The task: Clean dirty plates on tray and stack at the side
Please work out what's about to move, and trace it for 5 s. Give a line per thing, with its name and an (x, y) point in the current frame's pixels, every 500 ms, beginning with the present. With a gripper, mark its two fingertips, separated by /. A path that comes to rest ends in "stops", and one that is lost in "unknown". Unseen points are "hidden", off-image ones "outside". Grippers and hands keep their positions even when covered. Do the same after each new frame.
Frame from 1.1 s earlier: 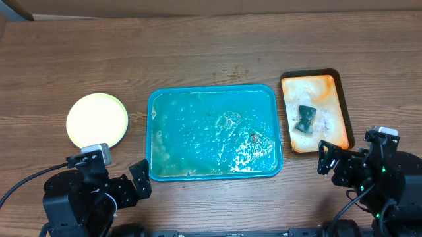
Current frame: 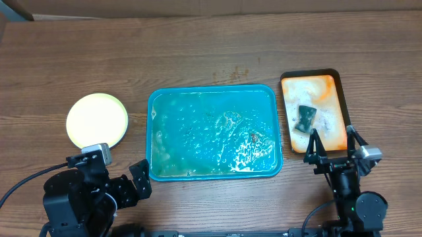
robot's left gripper: (109, 171)/(146, 162) (109, 171)/(146, 162) (109, 171)/(146, 162) (109, 171)/(146, 162) (115, 158)/(152, 156) (124, 139)/(159, 141) (127, 137)/(162, 141) stops

